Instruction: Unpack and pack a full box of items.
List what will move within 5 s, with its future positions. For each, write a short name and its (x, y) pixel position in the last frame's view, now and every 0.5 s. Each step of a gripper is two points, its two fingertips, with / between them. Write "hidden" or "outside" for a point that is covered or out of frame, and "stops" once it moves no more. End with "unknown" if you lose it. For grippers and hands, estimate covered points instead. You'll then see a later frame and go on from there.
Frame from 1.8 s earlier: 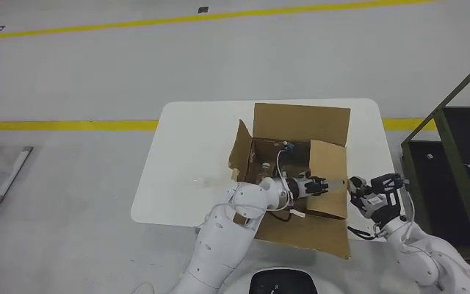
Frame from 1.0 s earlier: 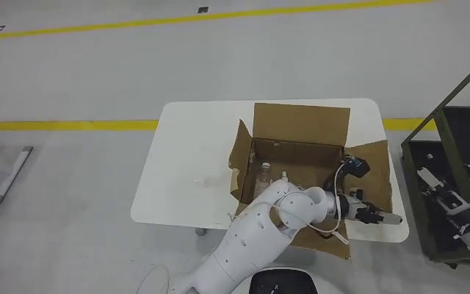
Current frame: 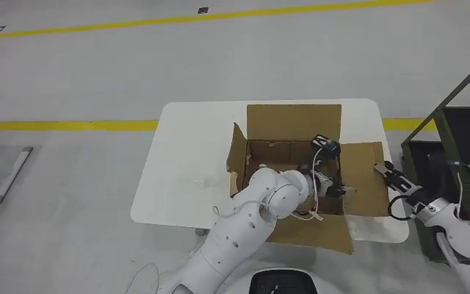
clear plastic water bottle: (261, 185) (255, 186) (255, 186) (255, 186) hidden hidden hidden hidden hidden hidden (240, 147)
robot's left gripper: (317, 167)/(358, 194) (285, 161)/(325, 184) (285, 161)/(325, 185) (249, 170)/(289, 185) (249, 174)/(288, 188) (239, 181)/(274, 191) (243, 184)/(269, 192) (243, 185)/(269, 193) (250, 186)/(266, 190) (257, 158)/(277, 162) (226, 147)/(249, 149)
robot's right gripper: (374, 163)/(374, 163) (369, 160)/(373, 162) (430, 141)/(431, 141) (407, 154)/(425, 145) (403, 148)/(403, 147) (383, 150)/(383, 149) (374, 152)/(375, 152) (375, 152)/(375, 152) (377, 154)/(378, 153) (380, 148)/(381, 148) (357, 152)/(357, 152)

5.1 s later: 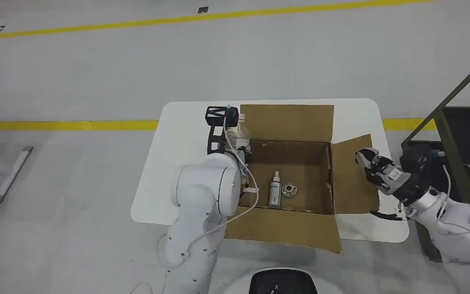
clear plastic water bottle: (240, 147) (226, 164) (212, 181) (204, 191) (200, 190) (190, 187) (180, 183) (200, 191) (208, 192) stops
robot's left gripper: (226, 147)/(249, 149) (219, 143)/(242, 146) (180, 158)/(202, 164) (190, 173)/(209, 180) (185, 180)/(204, 185) (179, 183)/(196, 185) (170, 183)/(189, 185) (189, 189)/(206, 192) (179, 185)/(217, 193) (173, 183)/(213, 190) (173, 183)/(213, 190)
robot's right gripper: (354, 153)/(354, 152) (352, 153)/(353, 153) (347, 158)/(347, 158) (353, 157)/(353, 157) (349, 157)/(349, 157) (353, 159)/(353, 159) (360, 160)/(361, 160) (360, 160)/(360, 160) (359, 162)/(359, 161) (327, 167)/(327, 167) (328, 161)/(328, 161)

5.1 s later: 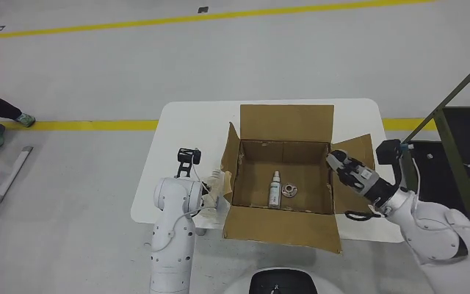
small white spray bottle: (275, 190) (275, 190) (275, 190) (275, 190) (275, 190) (275, 190) (273, 190) (270, 189) (278, 182) (330, 153) (416, 200)
robot's right gripper: (324, 156)/(325, 155) (312, 143)/(312, 143) (295, 154)/(296, 154) (282, 169)/(282, 169) (273, 177)/(274, 177) (267, 180)/(281, 177) (261, 188)/(279, 184) (260, 191)/(277, 187) (259, 180)/(267, 178) (322, 146)/(331, 145) (406, 192)/(417, 194)

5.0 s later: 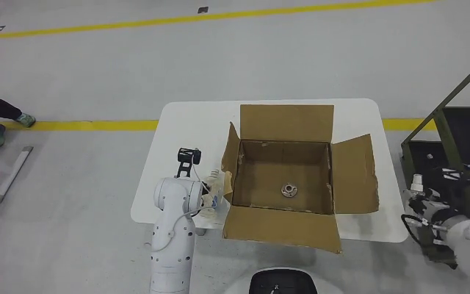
small white spray bottle: (416, 200) (372, 213) (369, 214) (368, 214) hidden (368, 214) stops
round metal flange: (289, 190) (289, 190) (289, 190) (289, 190) (289, 190) hidden hidden hidden hidden (343, 146) (379, 169)
robot's right gripper: (406, 192)/(417, 194) (362, 199)/(373, 199) (360, 192)/(404, 195) (348, 153)/(378, 148) (286, 166)/(287, 166) (280, 183)/(293, 176) (280, 190)/(297, 181) (280, 191)/(295, 183) (280, 185)/(287, 181) (297, 156)/(305, 154) (402, 157)/(410, 160)

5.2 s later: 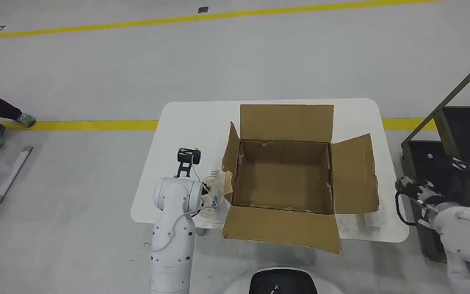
brown cardboard box: (289, 176) (289, 176) (289, 176) (289, 176) (289, 176) (289, 176) (288, 176) (284, 175) (282, 176) (284, 174) (287, 166)
round metal flange: (403, 184) (387, 196) (379, 200) stops
robot's left gripper: (173, 183)/(213, 190) (173, 183)/(213, 190) (173, 183)/(213, 190) (173, 183)/(213, 190) (175, 186)/(214, 192) (165, 197)/(205, 201) (161, 197)/(202, 200) (164, 196)/(204, 198) (163, 193)/(203, 194) (164, 192)/(204, 193) (169, 192)/(208, 193)
robot's right gripper: (404, 178)/(412, 182) (380, 193)/(389, 196) (371, 189)/(395, 199) (409, 153)/(411, 153) (403, 150)/(404, 150) (366, 161)/(387, 162) (343, 170)/(374, 174) (361, 147)/(365, 150) (357, 153)/(364, 158) (349, 165)/(349, 165) (357, 148)/(357, 148)

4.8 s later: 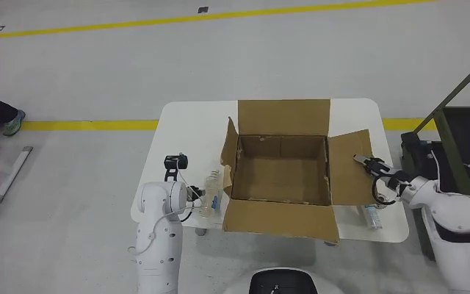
brown cardboard box: (286, 170) (288, 159) stops
clear plastic water bottle: (211, 194) (212, 194) (212, 194) (213, 192) (214, 189) (215, 188) (209, 184) (191, 168) (168, 131) (181, 115) (238, 118)
robot's left gripper: (167, 193)/(207, 193) (174, 193)/(212, 197) (179, 189)/(215, 199) (183, 193)/(218, 203) (190, 187)/(222, 199) (200, 192)/(217, 200) (200, 192)/(217, 199) (179, 186)/(199, 189) (160, 147)/(184, 148) (161, 133)/(186, 136) (225, 134)/(247, 143)
robot's right gripper: (354, 155)/(354, 156) (352, 146)/(354, 148) (359, 145)/(377, 157) (361, 151)/(380, 162) (358, 152)/(376, 163) (358, 154)/(375, 164) (355, 155)/(372, 165) (353, 156)/(369, 165) (351, 158)/(368, 167) (359, 158)/(375, 167) (371, 152)/(389, 160)

